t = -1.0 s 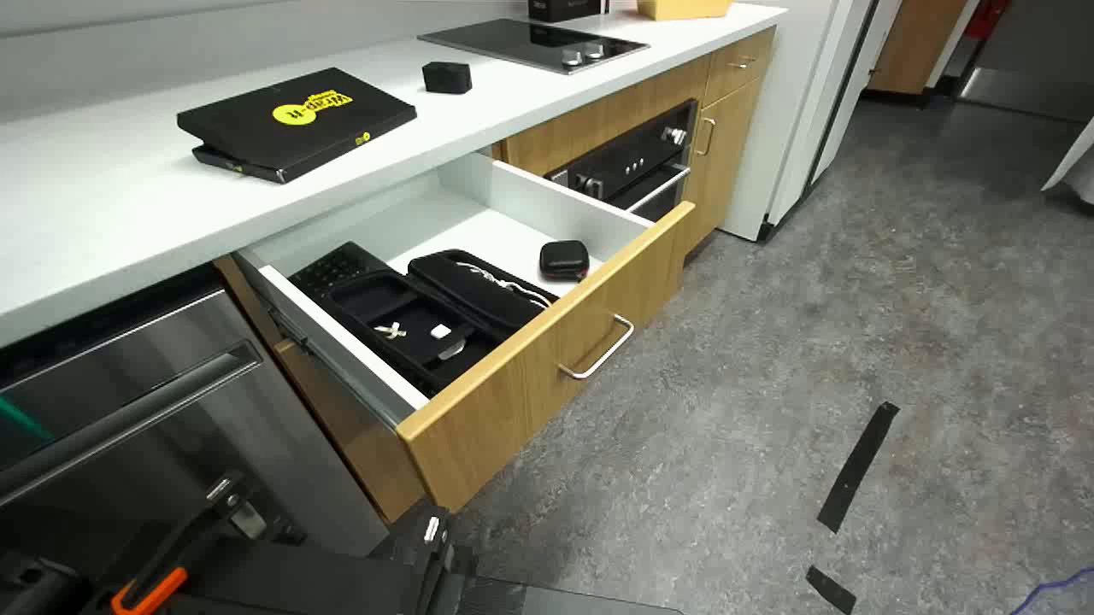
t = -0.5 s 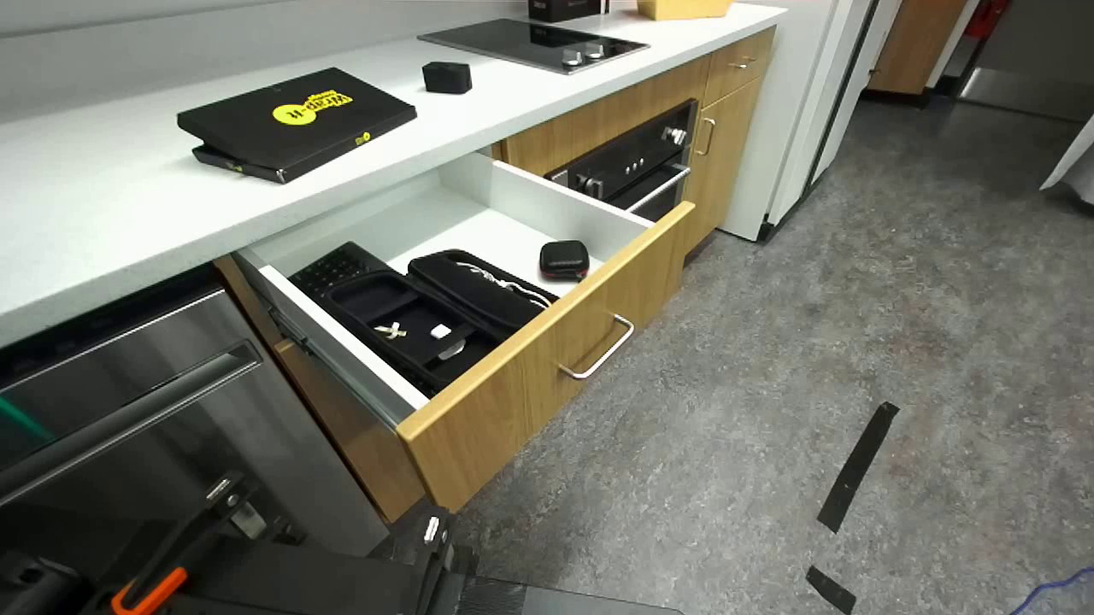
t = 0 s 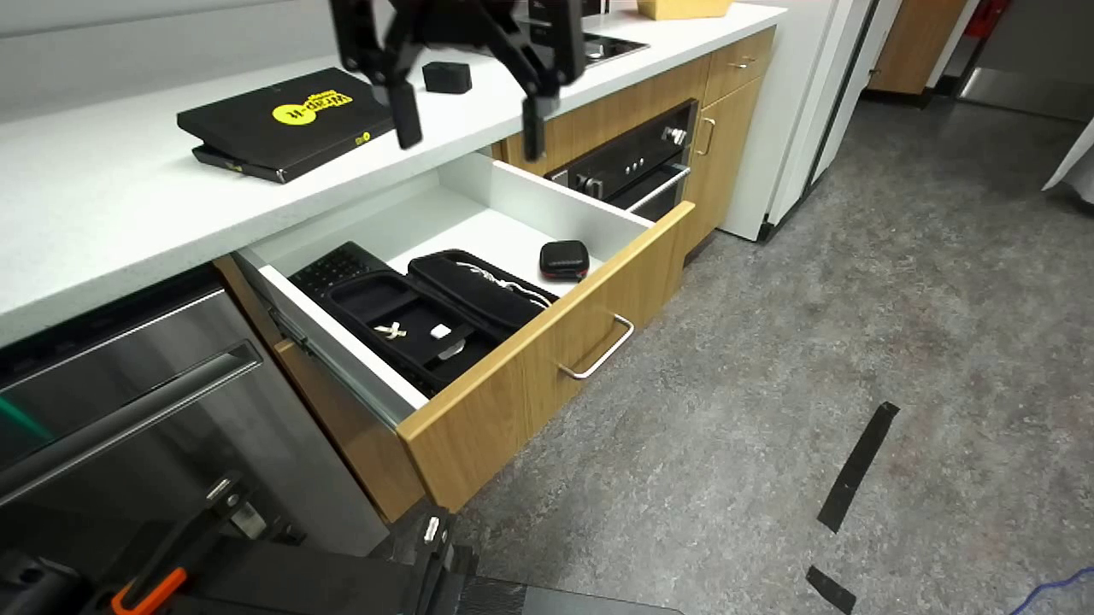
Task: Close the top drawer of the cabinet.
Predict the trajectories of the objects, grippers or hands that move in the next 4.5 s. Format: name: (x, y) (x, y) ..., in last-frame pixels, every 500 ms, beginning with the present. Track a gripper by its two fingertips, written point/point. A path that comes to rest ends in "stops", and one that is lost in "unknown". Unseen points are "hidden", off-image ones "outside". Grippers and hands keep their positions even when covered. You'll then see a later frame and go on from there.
wooden drawer with metal handle: (480, 319) (480, 319) (480, 319) (480, 319) (472, 314) (440, 294) (408, 274) (384, 258) (369, 246) (361, 239)
black robot gripper: (410, 145)/(535, 157) (526, 227)/(629, 252) (569, 247)/(667, 276) (656, 306)/(738, 339) (647, 331)/(710, 365) (599, 308)/(652, 344) (551, 285)/(595, 324) (508, 266)/(547, 304) (472, 250)/(511, 286) (453, 241)/(492, 277)

